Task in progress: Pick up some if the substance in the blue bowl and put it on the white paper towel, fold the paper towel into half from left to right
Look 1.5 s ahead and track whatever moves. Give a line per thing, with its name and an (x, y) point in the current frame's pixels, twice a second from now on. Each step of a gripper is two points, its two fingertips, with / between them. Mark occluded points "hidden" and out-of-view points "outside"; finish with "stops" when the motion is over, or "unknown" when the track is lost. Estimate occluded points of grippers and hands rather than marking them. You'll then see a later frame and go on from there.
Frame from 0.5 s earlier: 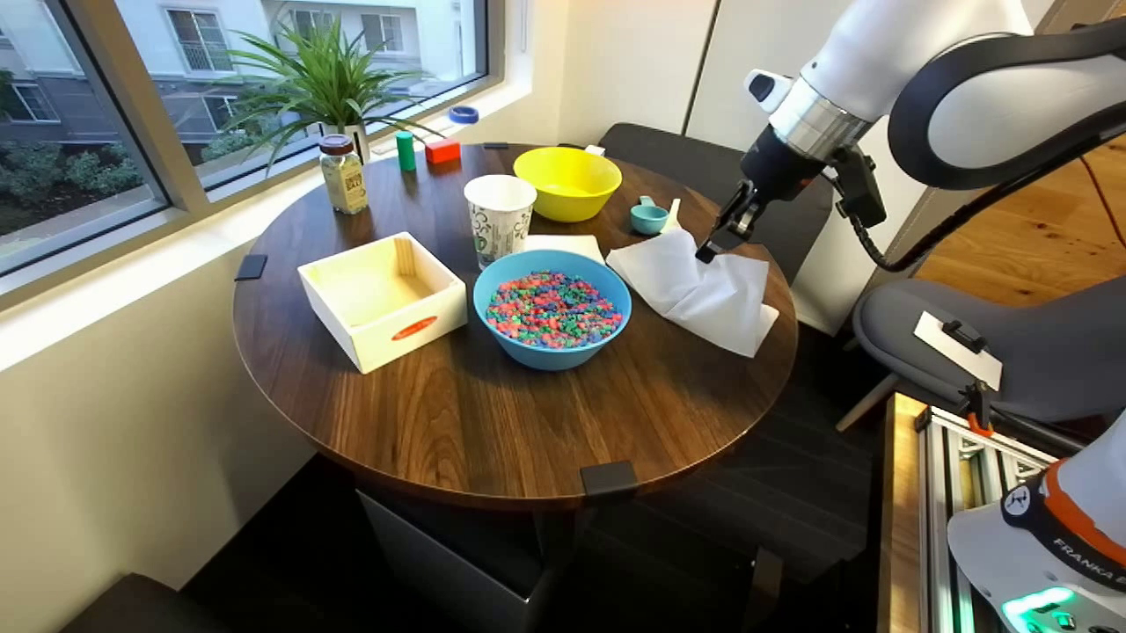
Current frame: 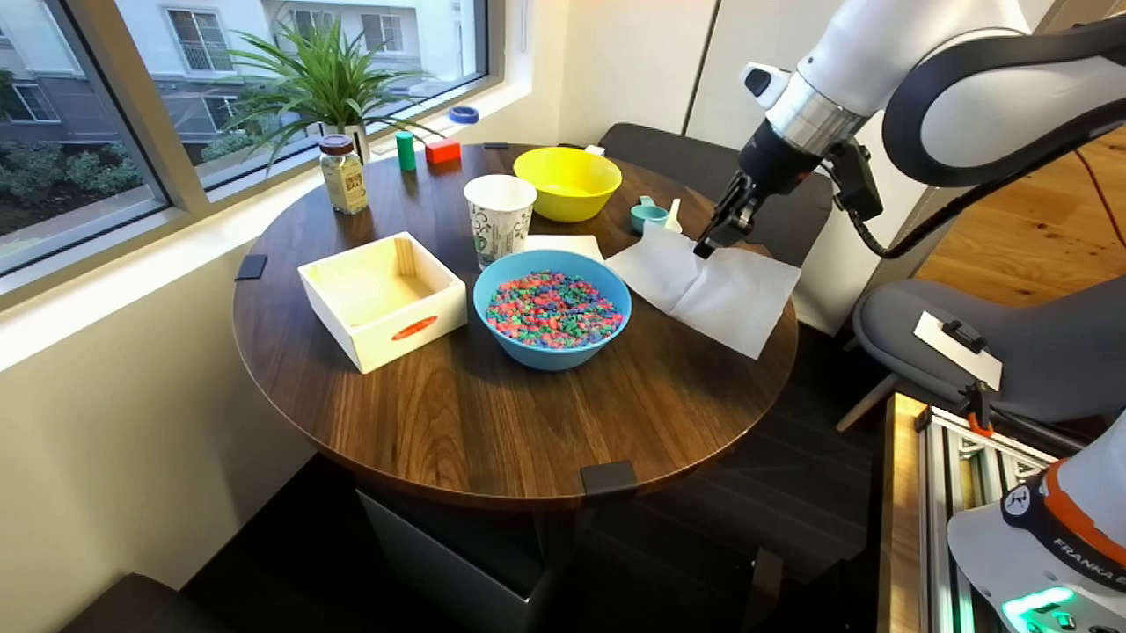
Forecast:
gripper: (701, 247)/(700, 254) (705, 227)/(700, 257) (706, 205)/(698, 243) (725, 194)/(711, 231)

